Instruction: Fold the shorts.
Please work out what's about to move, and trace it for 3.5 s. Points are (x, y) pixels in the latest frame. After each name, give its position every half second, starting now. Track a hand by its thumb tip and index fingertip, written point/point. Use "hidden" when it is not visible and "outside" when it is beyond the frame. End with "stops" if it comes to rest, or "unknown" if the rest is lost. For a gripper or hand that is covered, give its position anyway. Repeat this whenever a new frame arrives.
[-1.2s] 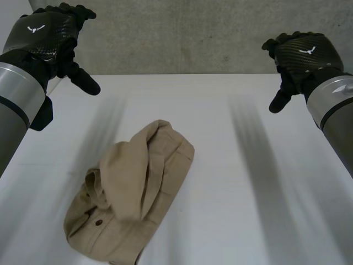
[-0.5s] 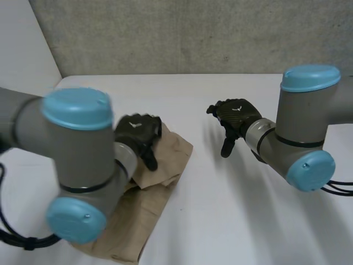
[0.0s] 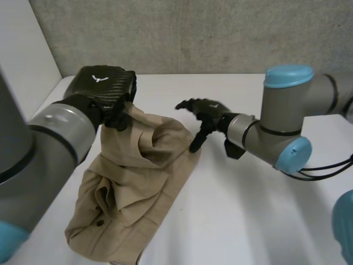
tan shorts: (134, 183) (164, 107) (170, 117) (172, 129) (170, 136) (175, 130) (180, 123) (185, 116)
left robot hand: (123, 126)/(131, 103) (103, 60)/(106, 49) (116, 117)/(123, 102) (122, 153)/(130, 102) (115, 194)/(111, 147) (110, 171)/(108, 133) (106, 129)/(107, 102) (101, 87)/(107, 70)
right robot hand: (192, 150)/(177, 108) (199, 57)/(192, 42) (214, 119)/(204, 103) (219, 149)/(212, 136) (218, 157)/(212, 141) (226, 139)/(219, 122) (237, 114)/(228, 97) (249, 89)/(237, 72)

